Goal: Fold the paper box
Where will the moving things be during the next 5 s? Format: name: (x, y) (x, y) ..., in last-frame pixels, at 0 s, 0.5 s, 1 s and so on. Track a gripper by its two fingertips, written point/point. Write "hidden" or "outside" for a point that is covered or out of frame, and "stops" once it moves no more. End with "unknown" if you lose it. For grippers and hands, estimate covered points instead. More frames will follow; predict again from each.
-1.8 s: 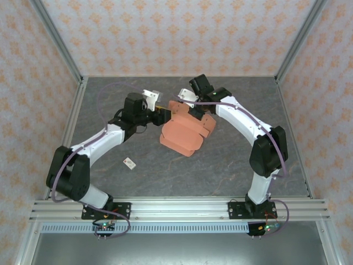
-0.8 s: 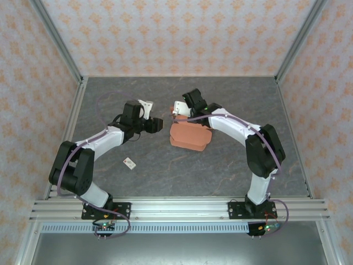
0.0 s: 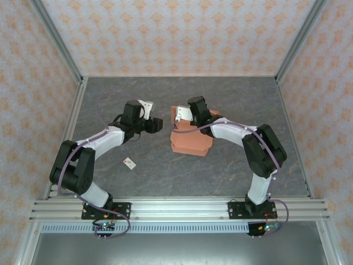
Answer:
robot's left gripper: (153, 121)/(162, 122) (153, 120)/(162, 122) (157, 120)/(166, 122) (157, 114)/(166, 118) (160, 107)/(168, 112) (166, 108)/(172, 111) (170, 110)/(175, 114) (171, 111)/(175, 115) (174, 111)/(178, 115) stops

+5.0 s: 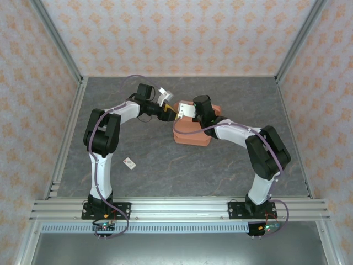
robot's left gripper: (174, 111)/(179, 116) (174, 113)/(178, 117) (176, 112)/(179, 116) (165, 111)/(170, 115) (170, 102)/(176, 108) (177, 107)/(181, 112) (176, 108)/(180, 112) (178, 108)/(182, 112) (177, 113)/(181, 117) stops

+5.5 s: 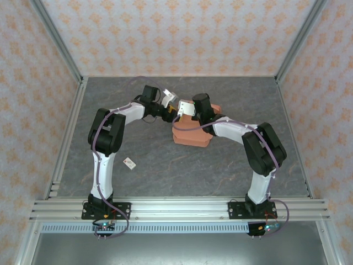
robot's left gripper: (178, 112)/(183, 117) (178, 111)/(182, 114) (179, 110)/(184, 113) (177, 110)/(183, 113) (176, 113)/(182, 117) (171, 115)/(177, 120) (168, 116)/(175, 122) (164, 116)/(170, 119) (168, 112)/(173, 115) (171, 114)/(176, 117) (173, 115)/(177, 118)

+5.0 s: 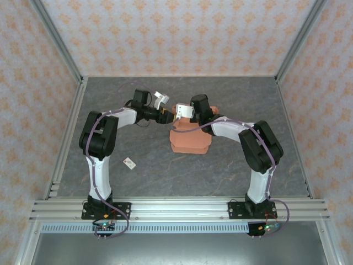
robot's right gripper: (192, 106)/(192, 106) (191, 106)/(191, 106) (191, 106)/(191, 106) (191, 105)/(191, 105) (190, 105)/(190, 105) (189, 105)/(189, 105) (188, 106)/(188, 106) (188, 106)/(188, 106) (187, 107)/(187, 107) stops

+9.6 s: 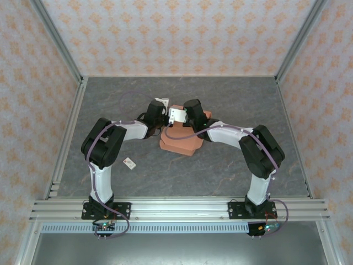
salmon-pink paper box: (184, 130) (184, 130) (180, 130) (176, 129) (173, 128) stops
robot's left gripper: (172, 115)/(173, 115) (171, 116)/(172, 116) (164, 115)/(165, 115) (160, 114)/(160, 114) (157, 115)/(158, 115) stops
robot's right gripper: (185, 109)/(185, 109) (184, 109)/(184, 109) (187, 111)/(190, 102) (184, 108)/(196, 99) (179, 102)/(191, 102) (180, 108)/(190, 109) (180, 108)/(186, 109) (183, 106)/(187, 108) (184, 105)/(195, 106) (180, 129)/(191, 129) (185, 123)/(196, 124)

